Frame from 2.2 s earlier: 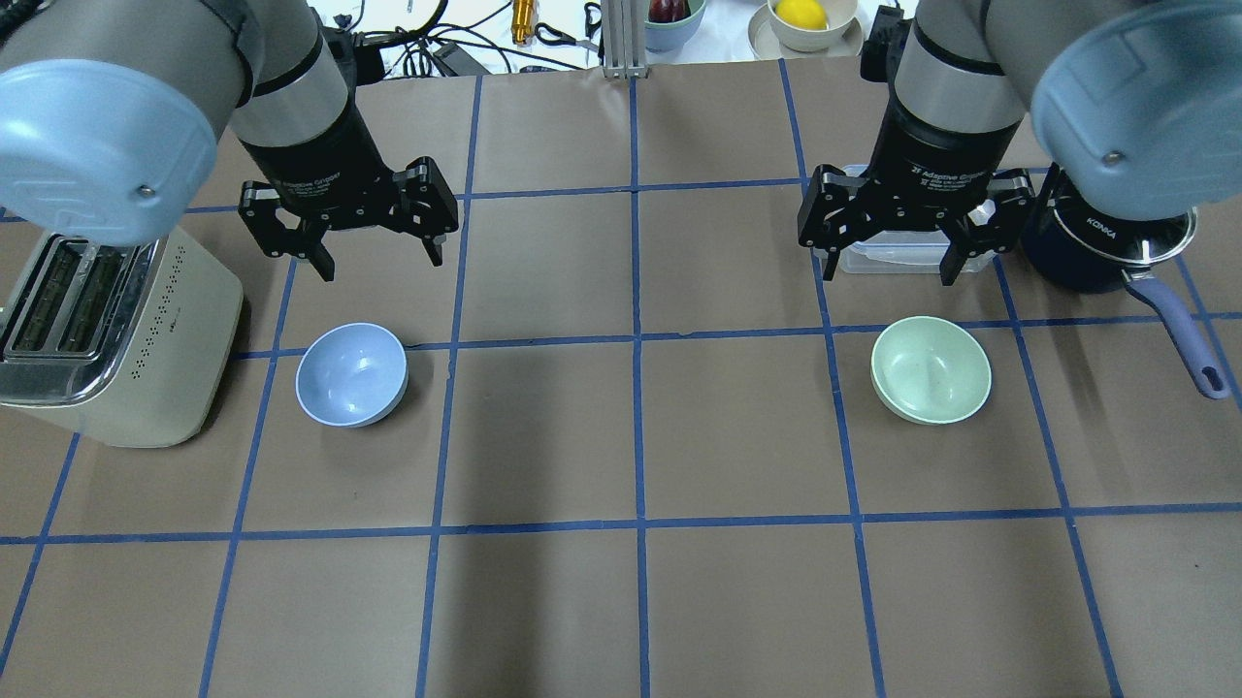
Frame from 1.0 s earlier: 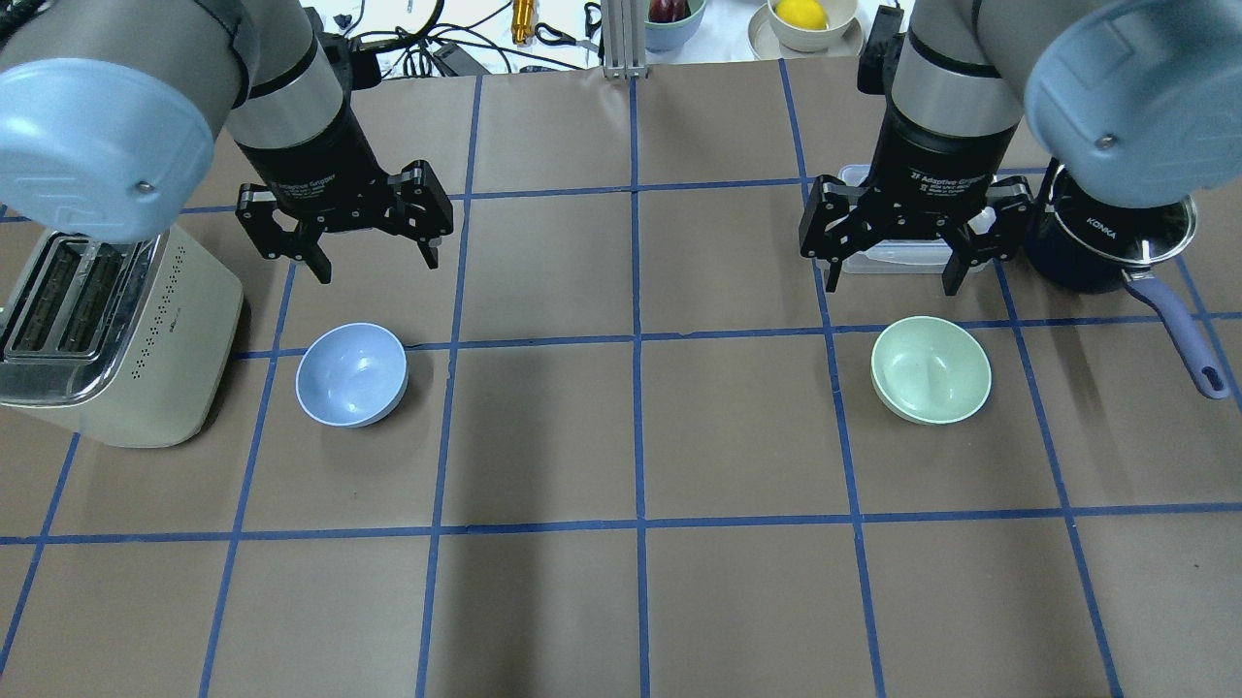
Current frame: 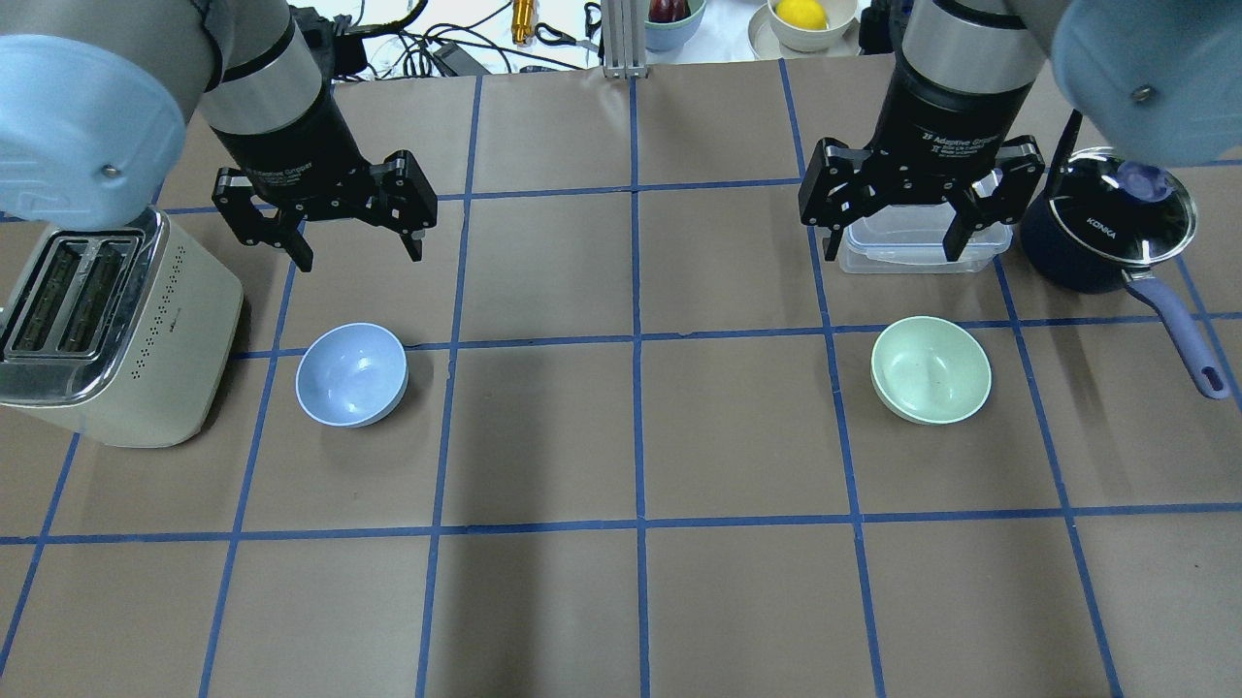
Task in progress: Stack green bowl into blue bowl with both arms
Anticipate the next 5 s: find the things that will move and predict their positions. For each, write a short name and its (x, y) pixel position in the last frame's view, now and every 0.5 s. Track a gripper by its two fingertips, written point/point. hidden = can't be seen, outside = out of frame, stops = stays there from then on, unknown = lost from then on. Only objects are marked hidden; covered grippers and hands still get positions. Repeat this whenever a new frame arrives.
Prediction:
blue bowl: (351, 374) (351, 374) (351, 374) (351, 374) (351, 374) (351, 374) (351, 374) (353, 374) (358, 365) (363, 332) (457, 291)
robot's left gripper: (315, 264)/(414, 254) (302, 270)/(403, 263) (265, 274)/(362, 265) (253, 288)/(341, 277) (263, 300)/(348, 290) (258, 329)/(337, 319) (273, 357)/(347, 348) (282, 370)/(352, 360) (308, 375)/(337, 371) (305, 342)/(309, 342) (408, 295)/(411, 294)
robot's right gripper: (832, 252)/(943, 253) (830, 250)/(940, 251) (830, 252)/(939, 252) (829, 250)/(937, 251) (830, 250)/(937, 250) (829, 249)/(937, 249) (828, 251)/(936, 250) (828, 252)/(936, 251) (828, 250)/(936, 249) (829, 248)/(937, 247) (859, 245)/(966, 238)

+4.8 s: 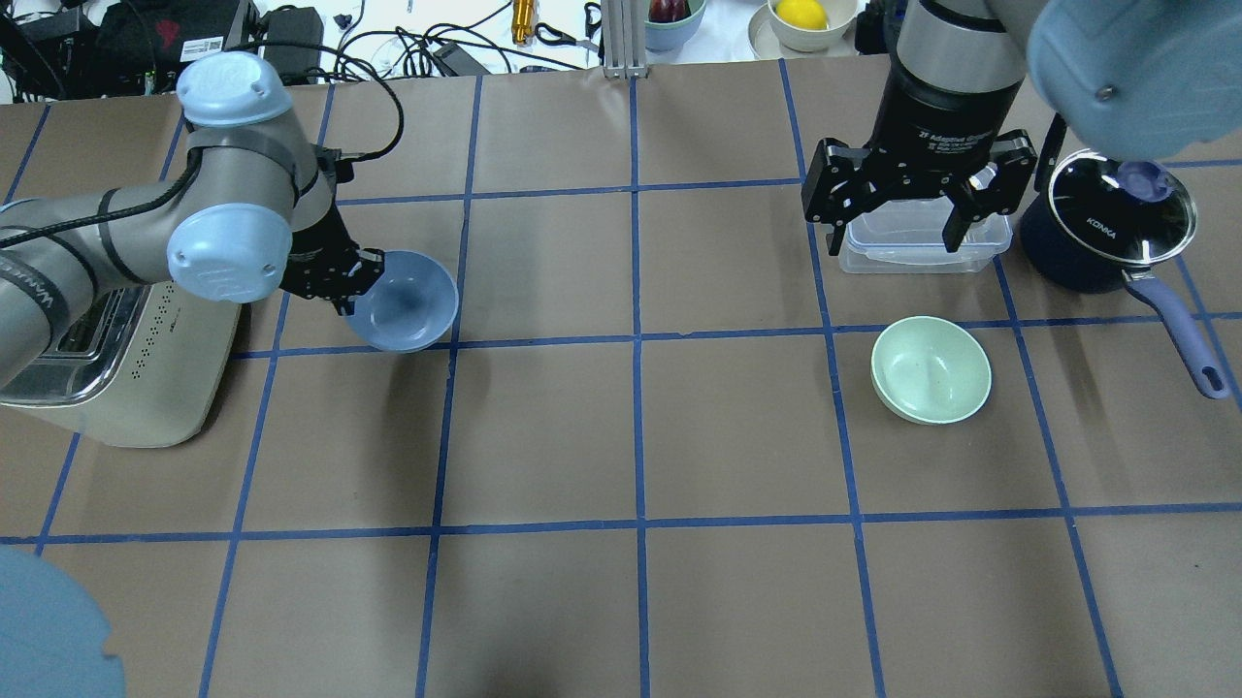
blue bowl: (402, 301) (540, 284) (612, 309) (636, 322) stops
green bowl: (930, 370) (930, 370) (930, 370) (930, 370) (930, 370) (930, 370) (930, 370) (930, 370) (932, 370) (939, 370) (955, 334)
robot's left gripper: (357, 304)/(361, 304) (497, 301)/(500, 300) (569, 327)/(572, 326) (585, 340)/(588, 339) (560, 328)/(600, 316) (458, 280)/(532, 271) (379, 266)/(455, 258) (363, 270)/(441, 264) stops
robot's right gripper: (839, 247)/(946, 243) (886, 239)/(994, 232) (890, 237)/(998, 231) (890, 238)/(998, 231) (889, 240)/(996, 234) (871, 254)/(970, 248) (847, 285)/(931, 280) (844, 326)/(920, 325) (848, 358)/(923, 358) (877, 368)/(908, 368) (894, 362)/(897, 362)

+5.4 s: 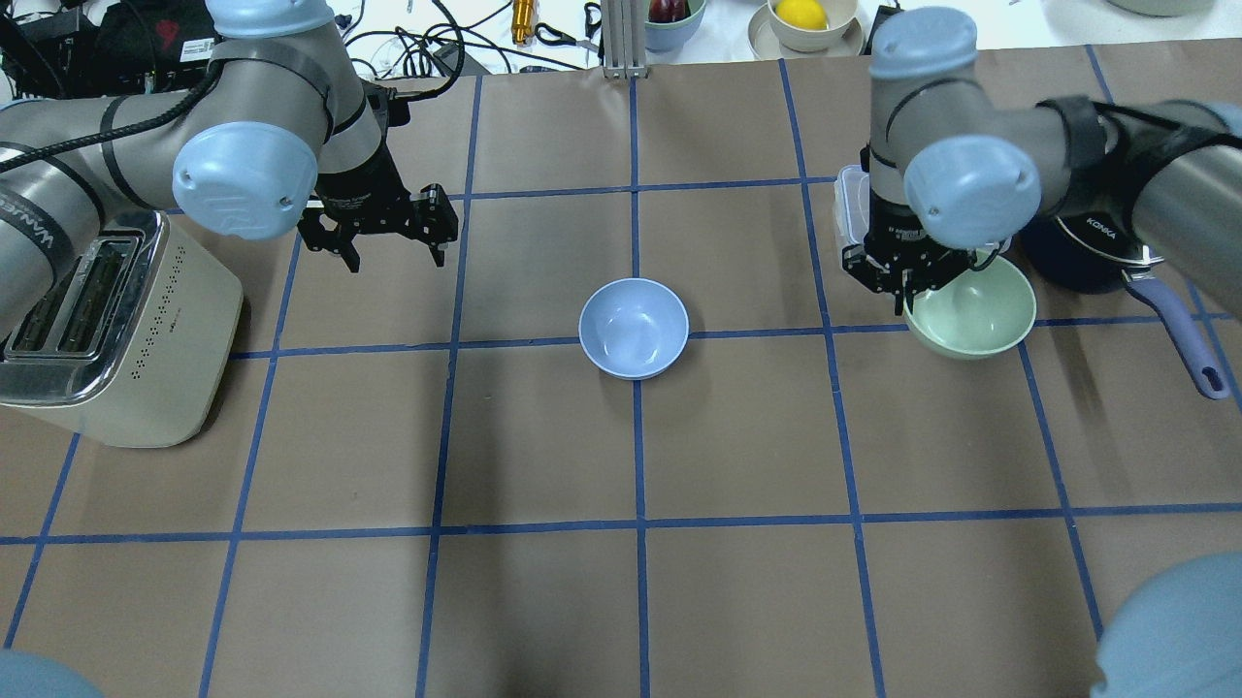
green bowl: (968, 304) (882, 275) (796, 250) (721, 273) (654, 295) (642, 310) (633, 322) stops
robot's left gripper: (360, 266)/(437, 260) (363, 268)/(440, 263) (368, 272)/(445, 266) (369, 269)/(447, 263) (370, 268)/(447, 263) (370, 269)/(447, 263) (370, 268)/(447, 262) (368, 264)/(445, 259) (360, 259)/(439, 254) (326, 282)/(417, 281) (302, 301)/(402, 302)
robot's right gripper: (901, 303)/(905, 303) (845, 233)/(849, 233) (705, 248)/(708, 248) (623, 278)/(626, 278) (598, 291)/(602, 292) (586, 303)/(589, 304) (569, 305)/(607, 309) (580, 268)/(655, 270) (697, 212)/(785, 205) (812, 183)/(908, 172) (839, 214)/(936, 202)

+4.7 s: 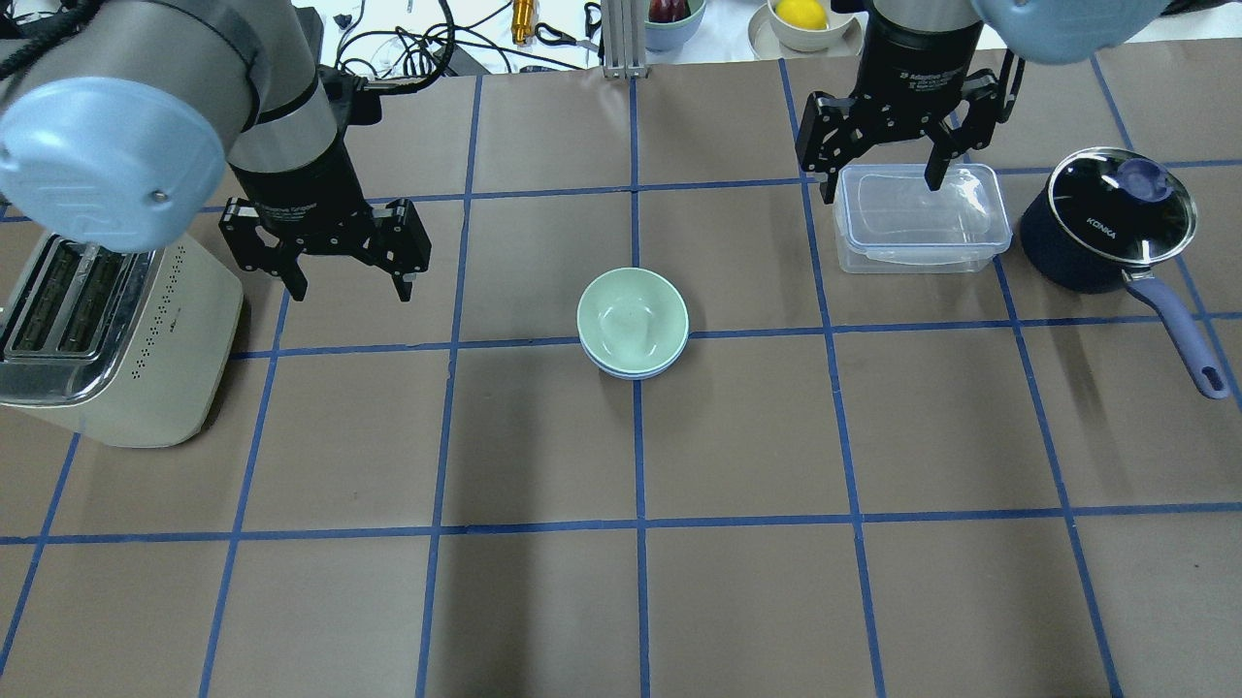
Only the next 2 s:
robot's left gripper: (310, 292)/(406, 293) (309, 295)/(409, 294) (323, 267)/(419, 264) stops
robot's right gripper: (828, 194)/(925, 183) (842, 214)/(940, 203) (837, 225)/(941, 221) (836, 243)/(942, 242) (838, 240)/(945, 241)

